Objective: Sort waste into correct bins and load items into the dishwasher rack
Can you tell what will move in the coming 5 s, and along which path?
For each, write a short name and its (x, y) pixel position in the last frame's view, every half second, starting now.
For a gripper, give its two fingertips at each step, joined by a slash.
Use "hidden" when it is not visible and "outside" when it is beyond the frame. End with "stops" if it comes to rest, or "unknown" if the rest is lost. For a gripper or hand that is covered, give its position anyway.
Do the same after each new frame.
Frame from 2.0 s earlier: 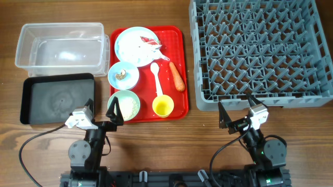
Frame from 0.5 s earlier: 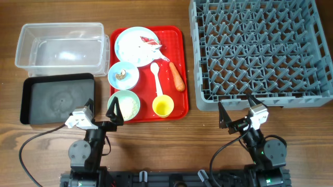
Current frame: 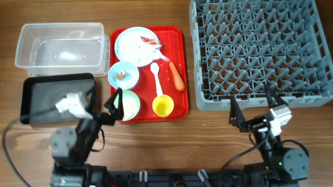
crumpled white napkin: (143, 50) (143, 50) (143, 50) (144, 50) (141, 50) (95, 29) (80, 50) (78, 53) stops
red wrapper: (149, 42) (149, 42) (149, 42) (149, 42) (151, 43) (135, 54) (135, 54) (135, 54) (136, 54) (136, 50) (134, 34)
robot's left gripper: (95, 89)/(120, 90) (103, 36)/(134, 34) (128, 29)/(155, 26) (133, 50)/(153, 43) (140, 50)/(140, 50) (74, 22)/(74, 22) (54, 49)/(71, 32) (96, 33)/(118, 20) (130, 55)/(147, 41) (137, 54)/(137, 54) (124, 23)/(124, 23)
robot's right gripper: (232, 95)/(264, 85) (227, 68)/(258, 57) (220, 74)/(247, 65) (219, 77)/(246, 68) (218, 77)/(244, 68) (217, 77)/(243, 69) (217, 77)/(243, 69) (217, 77)/(243, 69) (217, 80)/(243, 72) stops

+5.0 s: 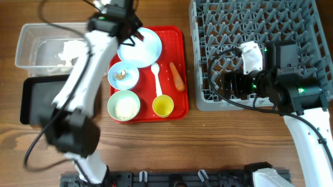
red wrapper: (135, 34) (112, 40) (89, 47) (70, 52) stops
light blue bowl: (123, 75) (123, 75) (123, 75) (123, 76) (124, 75) (124, 67) (104, 73) (84, 87) (66, 87) (65, 83) (114, 66)
brown food scrap: (121, 75) (121, 75) (121, 75) (121, 75) hidden (119, 69) (99, 76) (79, 91) (63, 94) (64, 109) hidden
robot's left gripper: (128, 26)/(128, 26) (66, 53)/(81, 34) (93, 52)/(120, 42) (129, 74)/(143, 72) (139, 79)/(139, 79) (142, 55)/(142, 55) (113, 63)/(113, 63) (88, 72)/(88, 72) (60, 82)/(60, 82) (55, 77)/(55, 77) (123, 48)/(123, 48)

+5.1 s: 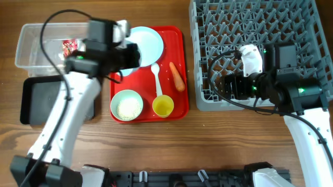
light blue bowl: (125, 62) (126, 77) (126, 77) hidden hidden hidden (126, 77) stops
mint green bowl: (126, 105) (127, 106) (127, 106) (127, 103) (127, 100) (108, 90) (75, 85) (62, 82) (65, 79) (91, 81) (127, 102)
white rice: (129, 109) (130, 109) (130, 109) (129, 106) (129, 102) (109, 99) (75, 103) (69, 104) stops
robot's left gripper: (137, 54)/(137, 54) (139, 76)/(143, 76) (131, 84)/(148, 80) (142, 106)/(145, 105) (140, 103)/(140, 103) (98, 75)/(98, 75) (66, 80)/(66, 80) (43, 77)/(43, 76) (45, 78)/(45, 78) (112, 72)/(112, 72) (143, 96)/(143, 96)

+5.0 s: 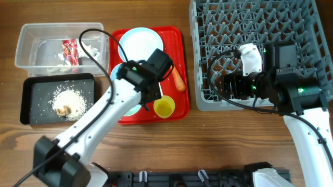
yellow cup: (164, 106) (164, 106) (164, 106) (165, 104) (174, 83) (169, 66) (168, 60) (176, 55) (226, 35) (229, 54) (231, 56)
robot's left gripper: (143, 96)/(143, 96) (139, 103)/(146, 102) (147, 95)/(160, 93) (154, 106)/(156, 106) (164, 78)/(164, 78) (159, 63)/(159, 63) (162, 64)/(162, 64) (162, 65)/(163, 63) (149, 67)/(157, 63) (127, 71)/(139, 67) (123, 73)/(136, 68)
robot's right gripper: (216, 83)/(242, 75) (216, 83)/(242, 75) (215, 76)/(241, 69) (215, 77)/(241, 70) (200, 73)/(219, 62) (182, 77)/(181, 57) (174, 73)/(174, 57) (177, 63)/(178, 51) (232, 36)/(246, 38) (223, 57)/(240, 58) (228, 55)/(243, 56)

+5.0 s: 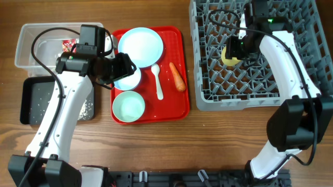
yellow cup: (231, 56) (235, 58) (233, 71) (232, 84) (232, 88) (232, 90) stops
orange carrot: (177, 77) (177, 77) (177, 77) (177, 77) (177, 77) (177, 79) (131, 89) (75, 101) (64, 104) stops
robot's left gripper: (123, 73)/(136, 68) (122, 73)/(136, 68) (122, 75)/(136, 70) (136, 76)/(154, 72) (168, 78)/(184, 75) (177, 78)/(179, 78) (127, 72)/(130, 71) (59, 103)/(60, 101) (62, 107)/(66, 98) (79, 84)/(90, 74) (79, 83)/(99, 69)
robot's right gripper: (227, 55)/(243, 56) (230, 58)/(247, 60) (230, 85)/(246, 86) (224, 57)/(248, 59) (227, 57)/(253, 59) (227, 59)/(253, 61) (229, 58)/(255, 60) (229, 57)/(255, 59) (229, 56)/(255, 57) (214, 44)/(238, 44) (134, 68)/(149, 67)

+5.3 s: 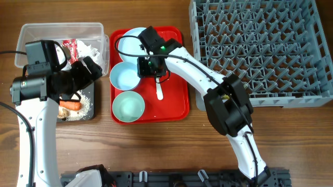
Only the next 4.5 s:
light blue bowl: (125, 76) (133, 67) hidden (224, 11) (236, 12) (234, 16) (222, 25) (220, 29) stops
robot's right gripper: (138, 75)/(146, 75) (143, 77)/(144, 77) (220, 24)/(220, 24) outside (248, 2)/(248, 2) (240, 11)/(240, 11) (192, 36)/(209, 19) (154, 60)/(174, 43) (154, 63)/(174, 47) (155, 58)/(176, 44)

